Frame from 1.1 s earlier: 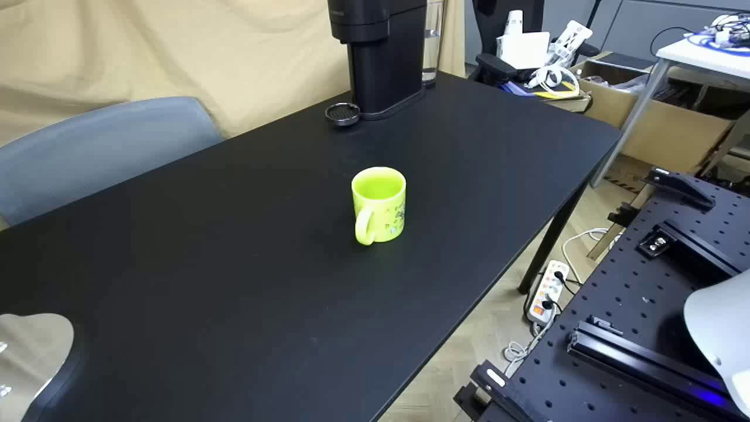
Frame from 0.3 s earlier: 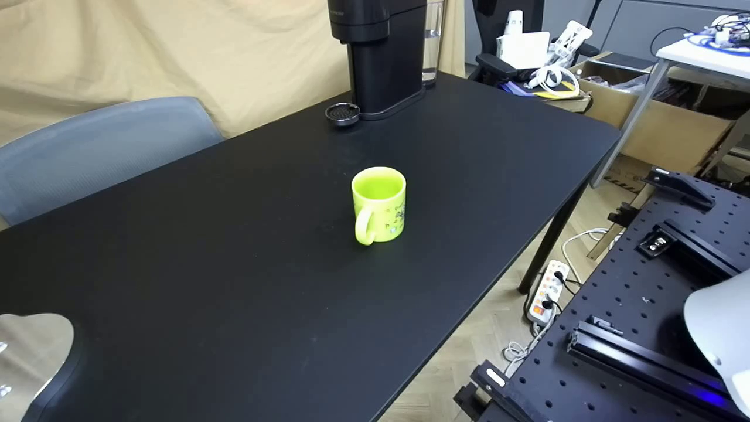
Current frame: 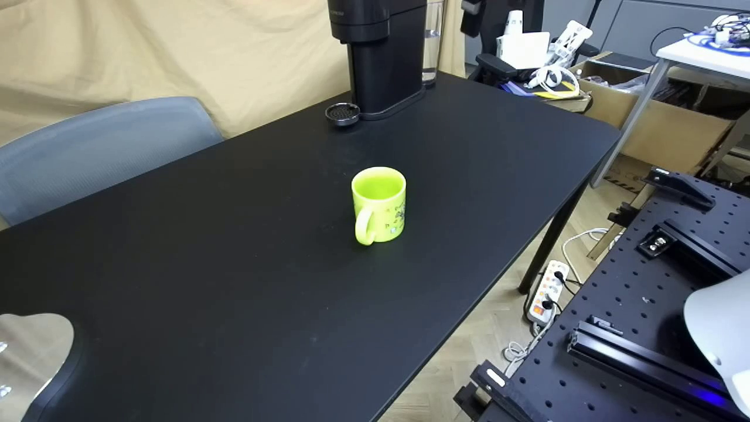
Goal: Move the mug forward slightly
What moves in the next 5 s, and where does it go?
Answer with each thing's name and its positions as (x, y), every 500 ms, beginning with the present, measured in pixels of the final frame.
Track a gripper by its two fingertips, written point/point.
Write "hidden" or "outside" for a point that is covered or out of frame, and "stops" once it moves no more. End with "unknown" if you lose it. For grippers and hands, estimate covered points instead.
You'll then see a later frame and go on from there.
lime green mug: (379, 205) (379, 205) (379, 205) (379, 205) (379, 205) (379, 205) (372, 206) (363, 205) (335, 182) (328, 170) (329, 163)
black robot gripper: (470, 35)/(504, 11) (415, 98)/(449, 69) (398, 127)/(427, 96) (399, 151)/(424, 118) (388, 182)/(411, 148) (373, 191)/(392, 162) (374, 191)/(382, 180) (373, 190)/(378, 184) (349, 166)/(354, 161) (341, 154)/(345, 149) (340, 148)/(345, 144)

